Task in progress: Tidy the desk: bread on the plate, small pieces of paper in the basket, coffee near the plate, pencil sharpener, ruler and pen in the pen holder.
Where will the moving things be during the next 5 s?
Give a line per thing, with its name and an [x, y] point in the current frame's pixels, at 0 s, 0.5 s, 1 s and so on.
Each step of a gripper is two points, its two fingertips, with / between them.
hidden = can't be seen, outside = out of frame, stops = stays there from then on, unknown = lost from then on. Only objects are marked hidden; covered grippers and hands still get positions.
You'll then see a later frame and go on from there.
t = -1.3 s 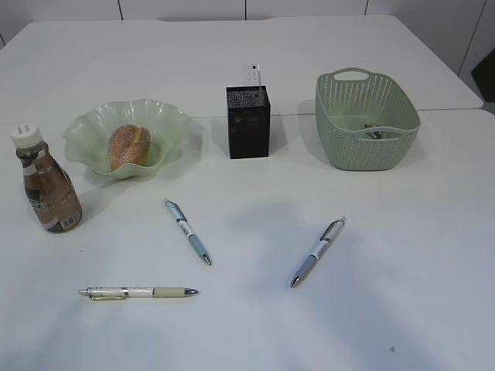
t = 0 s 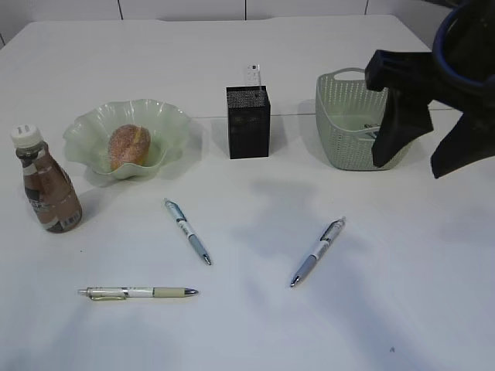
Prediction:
grey-grip pen: [318, 252] [318, 252] [318, 252] [318, 252] [318, 252] [318, 252] [318, 252] [318, 252] [318, 252] [319, 253] [327, 257]
robot's right gripper: [387, 158]/[441, 169] [342, 170]/[387, 188] [313, 185]/[349, 204] [309, 213]/[344, 232] [312, 227]/[346, 245] [311, 234]/[343, 252] [314, 232]/[346, 249] [315, 234]/[347, 251] [313, 240]/[345, 257] [317, 247]/[348, 263] [330, 255]/[341, 260]

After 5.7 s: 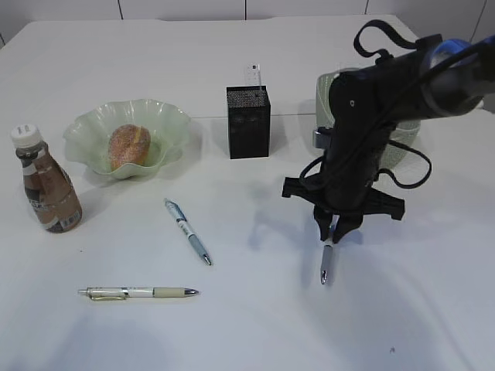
grey-grip pen: [329, 242] [315, 188] [294, 130] [268, 69] [256, 47] [252, 47] [248, 49] [247, 57] [248, 70] [246, 106] [246, 113]
robot's right gripper: [331, 239]/[339, 241] [319, 191]/[327, 191] [296, 136]/[304, 135] [276, 72]/[282, 71] [254, 16]/[261, 15] [253, 34]/[259, 34] [257, 52]/[263, 51] [253, 58]/[258, 57] [255, 66]/[261, 65] [254, 71]/[263, 69] [253, 74]/[266, 71]

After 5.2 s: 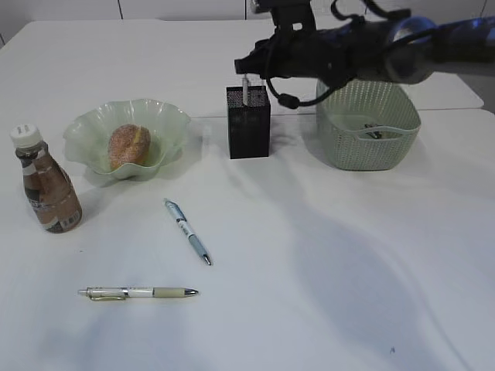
robot's right gripper: [261, 69]/[274, 66] [267, 59]/[282, 55] [257, 97]/[274, 94] [222, 135]/[245, 131] [188, 158]/[216, 151] [179, 181]/[204, 173] [168, 198]/[192, 189] [172, 211]/[196, 201] [175, 212]/[198, 202] [177, 219]/[200, 209] [182, 227]/[204, 216]

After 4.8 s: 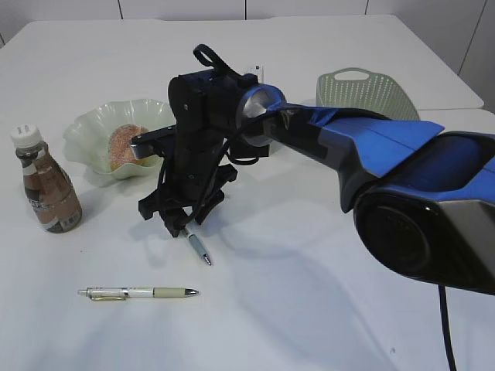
light blue pen: [188, 232] [191, 232] [188, 233] [189, 231] [190, 230] [188, 218] [184, 185] [181, 139] [187, 80] [200, 37] [213, 21]
robot's right gripper: [181, 228]/[204, 217] [189, 224]/[203, 217] [186, 226]/[195, 221] [190, 224]/[200, 219] [190, 223]/[198, 220] [188, 216]/[195, 212] [184, 182]/[192, 178] [182, 139]/[190, 135] [181, 79]/[190, 76] [203, 31]/[212, 27] outside

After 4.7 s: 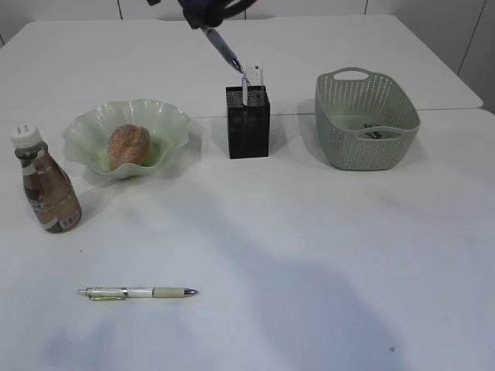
light blue pen: [207, 29] [218, 15] [230, 1] [248, 3] [242, 36] [241, 45] [241, 53] [241, 61] [242, 65] [243, 69] [241, 81]
robot's right gripper: [206, 24]/[216, 20] outside outside outside [245, 24]/[252, 22] [247, 39]/[254, 37] [245, 54]/[252, 52] [245, 55]/[252, 53] [247, 61]/[254, 60] [248, 65]/[255, 63] [246, 80]/[263, 75]

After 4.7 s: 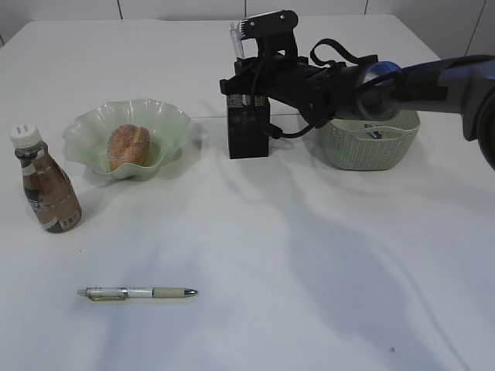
light blue pen: [243, 70] [240, 86] [237, 103] [236, 109] [236, 109] [236, 109] hidden [236, 109] stops
robot's right gripper: [249, 69]/[256, 67] [246, 83]/[266, 77] [263, 65]/[285, 59] [262, 110]/[284, 101] [213, 166]/[231, 149] [151, 208]/[163, 184] [130, 265]/[139, 238] [134, 279]/[141, 253] [145, 290]/[151, 264] [145, 289]/[150, 263] [151, 294]/[156, 268]

